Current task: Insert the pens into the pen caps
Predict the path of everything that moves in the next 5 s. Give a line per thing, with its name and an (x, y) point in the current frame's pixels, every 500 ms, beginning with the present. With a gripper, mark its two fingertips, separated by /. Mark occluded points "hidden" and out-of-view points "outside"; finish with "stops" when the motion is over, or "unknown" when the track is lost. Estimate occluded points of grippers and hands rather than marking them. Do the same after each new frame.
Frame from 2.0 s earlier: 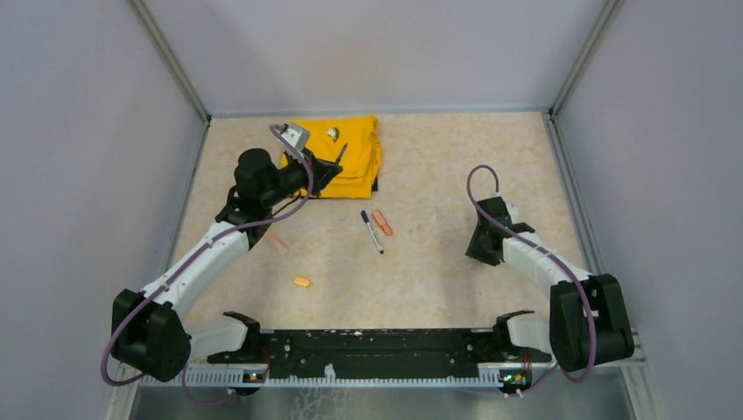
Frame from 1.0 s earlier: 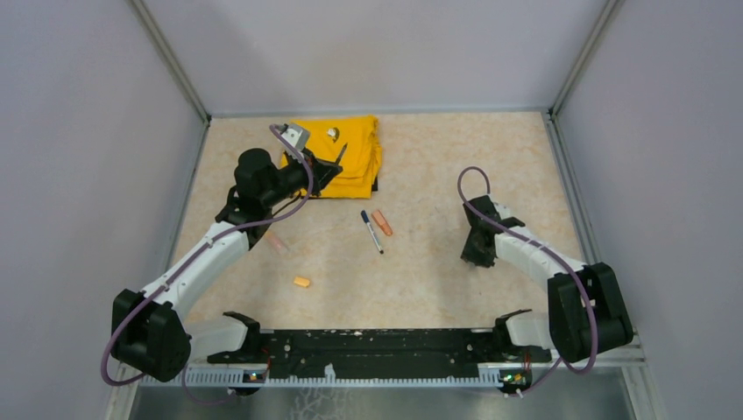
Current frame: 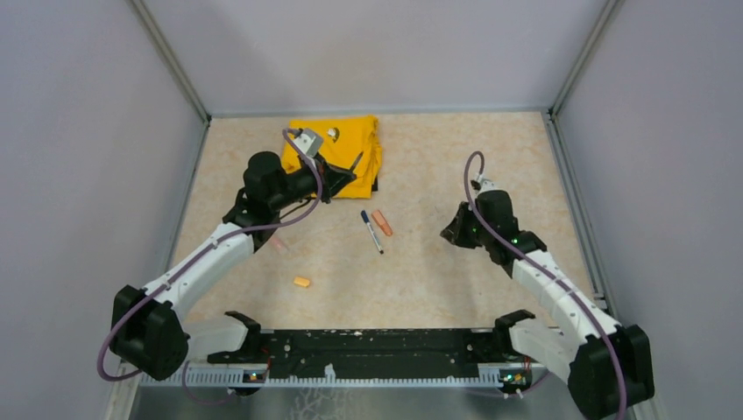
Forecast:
thin dark pen: (349, 172) (377, 171) (388, 180) (391, 186) (392, 186) (392, 187) stops
clear pen cap: hidden (431, 189) (430, 160) (428, 150) (422, 152) (418, 153) (414, 159) (413, 164) stops
robot's left gripper: (355, 175)/(355, 175) (388, 171)/(388, 171) (398, 185)/(398, 185) (401, 189)/(401, 189) (401, 190)/(401, 190) (401, 190)/(401, 190) (401, 190)/(401, 190) (400, 193)/(400, 193) stops
robot's right gripper: (443, 233)/(445, 233) (429, 188)/(430, 187) (431, 159)/(432, 158) (427, 150)/(428, 149) (419, 152)/(420, 151) (416, 154)/(417, 153) (412, 159)/(413, 157) (411, 165)/(411, 164) stops

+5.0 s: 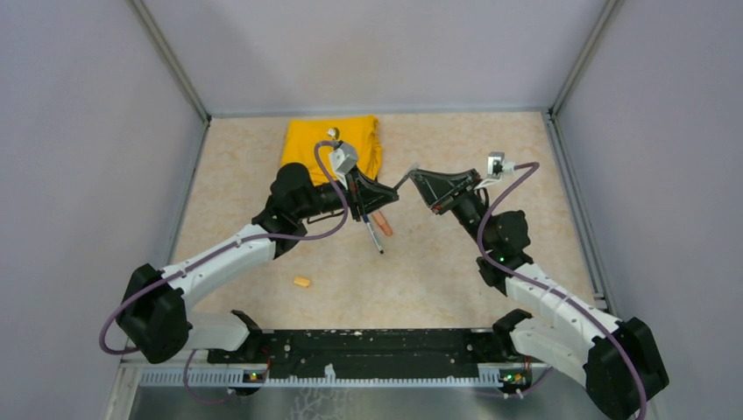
thin dark pen: (391, 193) (391, 193) (391, 193) (391, 193) (391, 193) (391, 193) (391, 192) (392, 192) (392, 194) (389, 203) (387, 211)
clear pen cap: (413, 169) (412, 170) (412, 171) (411, 172) (410, 173) (410, 173) (410, 173) (411, 172) (410, 175) (407, 184) (403, 194)
robot's right gripper: (411, 170)/(412, 170) (411, 171)/(420, 165) (416, 153)/(429, 151) (402, 156)/(411, 157) (401, 158)/(409, 158) (403, 157)/(407, 157) (402, 155)/(409, 155) (406, 154)/(409, 154) (403, 156)/(405, 156) (398, 164)/(400, 164) (398, 177)/(400, 177)

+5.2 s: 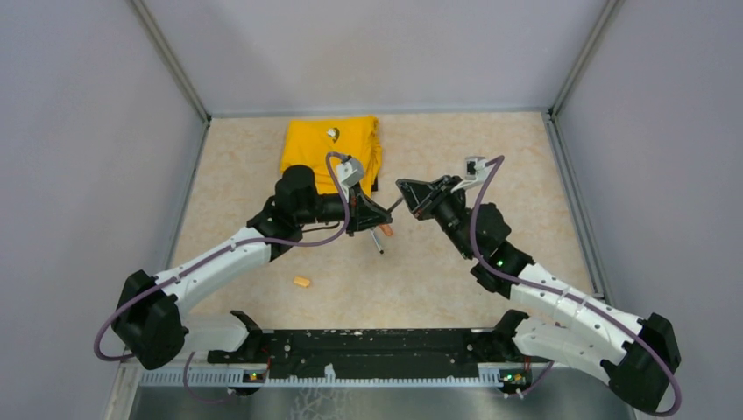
thin dark pen: (385, 215) (382, 228) (382, 229) (383, 203) (380, 185) (356, 215) (352, 228) (348, 239) (349, 243) (366, 241) (370, 240)
clear pen cap: (402, 198) (392, 213) (392, 213) (392, 184) (387, 164) (357, 191) (350, 208) (344, 223) (346, 228) (360, 227) (365, 226)
robot's left gripper: (393, 216)/(393, 216) (388, 231)/(388, 231) (387, 232)/(387, 232) (395, 188)/(395, 188) (388, 189)/(388, 189) (364, 219)/(364, 219) (354, 235)/(354, 235) (354, 239)/(354, 239) (355, 244)/(356, 244) (353, 244)/(356, 241) (342, 234)/(345, 232)
robot's right gripper: (396, 183)/(398, 183) (387, 200)/(389, 200) (387, 199)/(389, 199) (389, 172)/(400, 169) (421, 179)/(434, 176) (414, 199)/(426, 198) (411, 208)/(423, 208) (416, 211)/(429, 212) stops

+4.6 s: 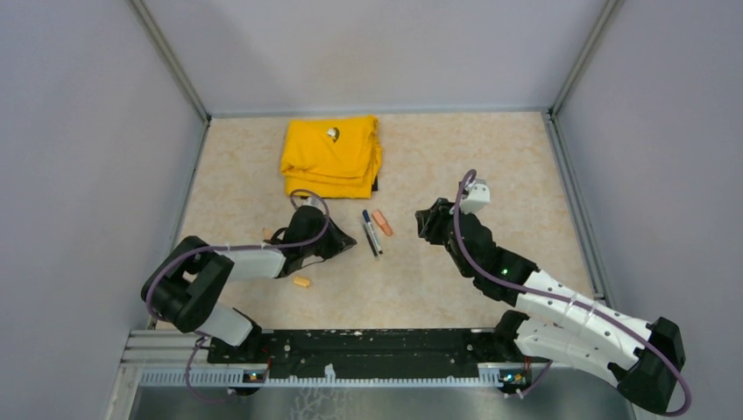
pale orange highlighter: (276, 241) hidden hidden hidden hidden hidden (323, 194) (349, 203) (376, 209) (381, 210) (385, 210)
robot's left gripper: (352, 243)/(355, 241) (333, 230)/(337, 229) (279, 232)/(294, 223) (268, 242)/(286, 232) (270, 247)/(285, 237) (277, 245)/(283, 242) (300, 216)/(305, 214) (355, 211)/(358, 213) (372, 221)/(376, 224) (375, 221)/(378, 224) (376, 217)/(382, 229)
robot's right gripper: (418, 211)/(431, 213) (418, 212)/(430, 213) (416, 213)/(428, 215) (416, 214)/(429, 215) (417, 214)/(430, 215) (417, 214)/(430, 215) (411, 214)/(423, 214) (380, 210)/(390, 209) (373, 206)/(382, 207) (375, 207)/(378, 207) (380, 205)/(383, 204)

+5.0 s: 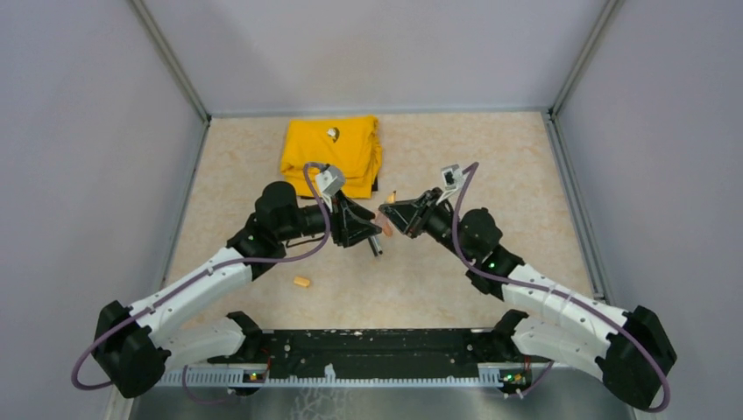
pale orange highlighter: (385, 210) (380, 216) (376, 211) (373, 205) (308, 177) (256, 151) (233, 146) (230, 146) (232, 146) (238, 147) (268, 149)
robot's left gripper: (376, 217)/(382, 229) (382, 219)/(384, 233) (386, 225)/(386, 229) (377, 212)/(378, 215) (309, 179)/(313, 180) (256, 152)/(261, 153) (240, 151)/(245, 152) (239, 152)/(244, 152) (240, 153)/(246, 153) (243, 152)/(249, 153) (263, 155)/(269, 156)
robot's right gripper: (382, 204)/(384, 203) (374, 214)/(375, 211) (374, 214)/(374, 211) (378, 211)/(382, 201) (362, 222)/(375, 209) (305, 267)/(316, 251) (298, 287)/(308, 269) (295, 289)/(302, 273) (295, 289)/(301, 276) (300, 285)/(303, 279) (330, 255)/(334, 250)

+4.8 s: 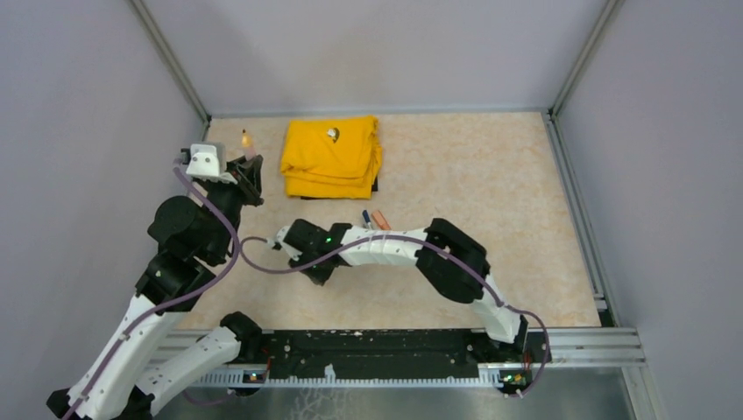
pale orange highlighter: (248, 147) (309, 151) (351, 164) (382, 181) (401, 192) (401, 190) (400, 189) (399, 188) stops
orange highlighter cap: hidden (407, 193) (414, 182) (426, 165) (428, 156) (417, 162) (412, 166) (410, 168) (407, 169) stops
robot's left gripper: (255, 154)/(261, 155) (302, 156)/(307, 157) (376, 168)/(380, 171) (401, 191)/(404, 195) (403, 194)/(406, 197) (402, 193)/(405, 196) (400, 192)/(403, 195) (400, 192)/(403, 195) (399, 191)/(403, 194) stops
robot's right gripper: (316, 279)/(319, 274) (377, 206)/(383, 204) (437, 174)/(442, 175) (433, 157)/(437, 158) (426, 155)/(430, 156) (413, 161)/(417, 161) (405, 166)/(409, 165) (407, 168)/(411, 168) (402, 170)/(406, 168) (398, 172)/(402, 170) (392, 180)/(407, 174)

